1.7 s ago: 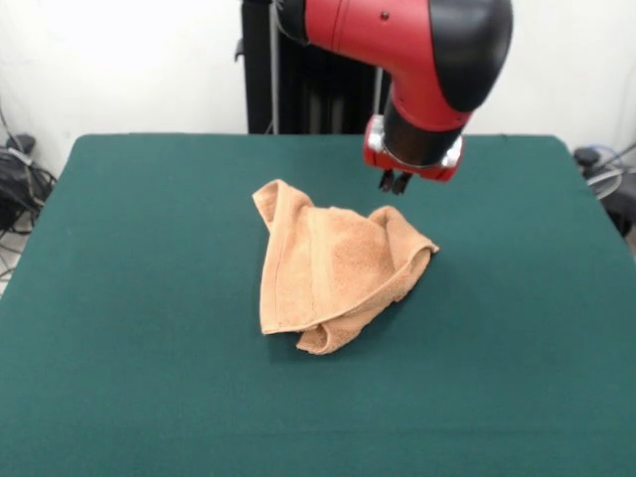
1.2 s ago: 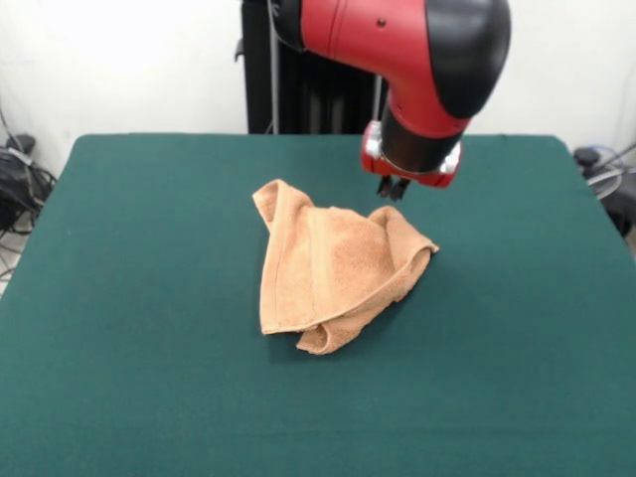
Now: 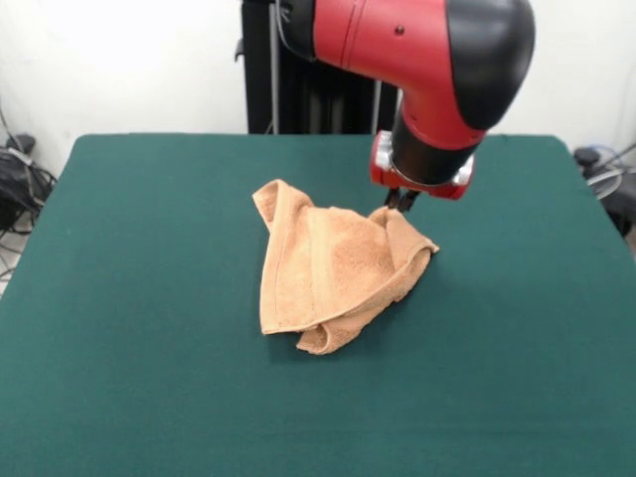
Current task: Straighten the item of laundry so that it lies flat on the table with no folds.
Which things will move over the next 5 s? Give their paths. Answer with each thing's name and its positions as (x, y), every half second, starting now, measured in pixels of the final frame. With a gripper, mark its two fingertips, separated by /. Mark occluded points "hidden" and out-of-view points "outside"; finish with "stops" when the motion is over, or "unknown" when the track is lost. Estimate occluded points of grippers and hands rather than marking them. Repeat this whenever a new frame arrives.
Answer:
gripper: (398, 208)/(398, 208) (389, 221)/(389, 221) (385, 234)/(385, 234) (389, 231)/(389, 231) (399, 231)/(369, 226) (400, 231)/(367, 225) (402, 228)/(369, 222) (421, 217)/(388, 210) (434, 214)/(399, 207) (424, 227)/(389, 220) (426, 230)/(391, 223)

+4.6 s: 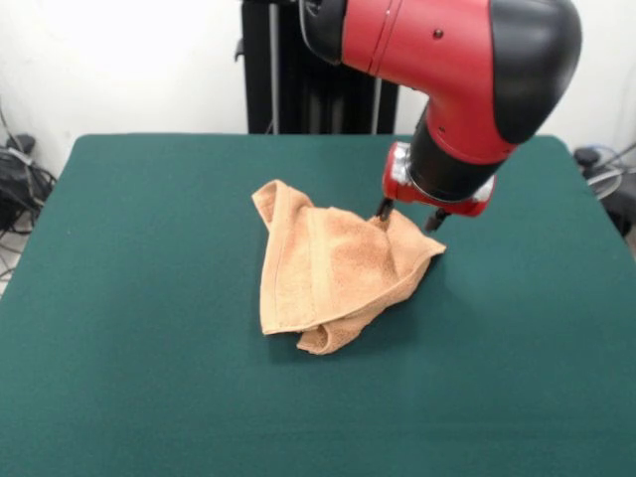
gripper: (424, 228)/(389, 221) (426, 232)/(391, 225) (426, 234)/(391, 227) (427, 237)/(392, 230) (425, 241)/(390, 233) (418, 236)/(384, 228) (413, 233)/(380, 225) (409, 236)/(377, 227) (414, 234)/(381, 225) (407, 234)/(376, 225) (405, 234)/(374, 226)

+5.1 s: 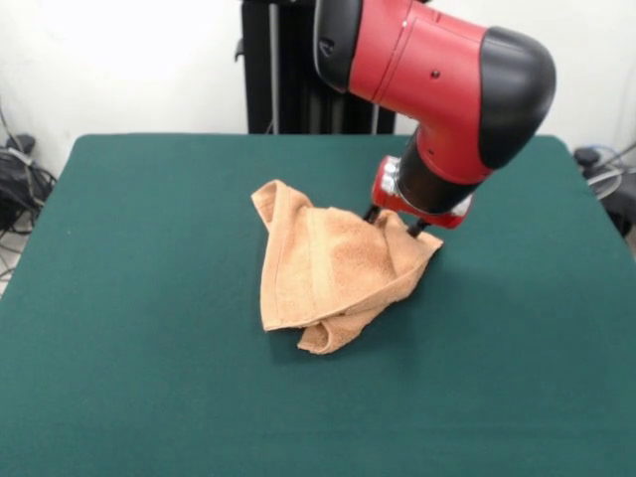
orange towel: (338, 265) (335, 265) (335, 265) (339, 260) (352, 243) (351, 238) (353, 234) (366, 227) (376, 224) (384, 223) (388, 218)
gripper: (405, 234)/(374, 225) (390, 230)/(390, 230) (391, 230)/(391, 230) (401, 210)/(401, 210) (408, 174)/(408, 174) (400, 167)/(400, 167) (405, 163)/(405, 163) (416, 157)/(416, 157) (424, 151)/(424, 151) (428, 142)/(428, 142) (430, 132)/(430, 132)

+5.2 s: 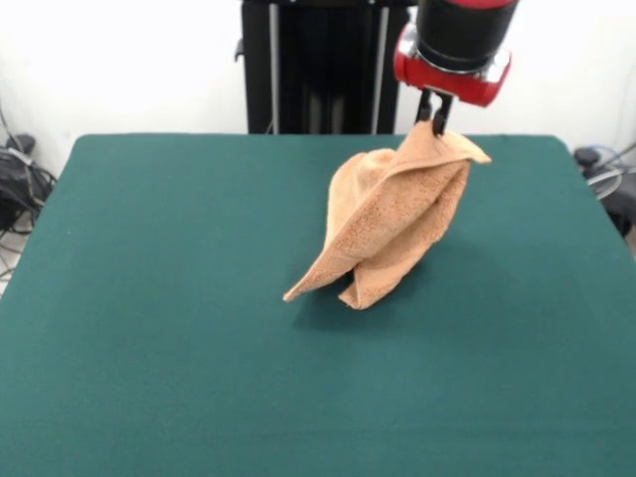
orange towel: (390, 216) (390, 216) (396, 212) (405, 205) stops
gripper: (430, 133)/(430, 133) (428, 133)/(428, 133) (436, 128)/(436, 128) (442, 118)/(442, 118) (438, 119)/(438, 119) (441, 119)/(441, 119) stops

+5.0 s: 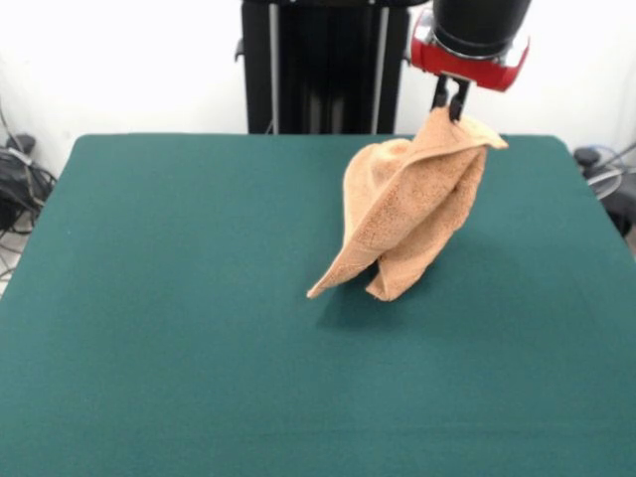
orange towel: (407, 205) (408, 205) (410, 204) (410, 204) (410, 204) (410, 204) (411, 206) (412, 210) (413, 212) (414, 214) (414, 217)
gripper: (446, 119)/(446, 119) (446, 119)/(446, 119) (448, 118)/(448, 118) (449, 118)/(449, 118) (449, 118)/(449, 118) (449, 118)/(449, 118) (449, 120)/(449, 120) (446, 128)/(446, 128) (448, 129)/(448, 129) (454, 132)/(454, 132) (453, 134)/(453, 134)

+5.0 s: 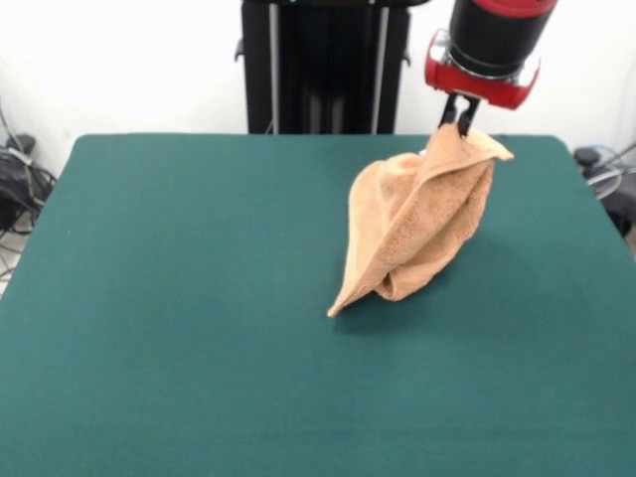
orange towel: (414, 217) (414, 217) (428, 226) (447, 239) stops
gripper: (453, 134)/(453, 134) (453, 134)/(453, 134) (460, 137)/(444, 133) (468, 144)/(432, 134) (466, 147)/(430, 137) (432, 168)/(398, 156) (410, 171)/(378, 158) (419, 171)/(387, 159) (404, 177)/(374, 165) (398, 181)/(369, 168) (398, 181)/(370, 168)

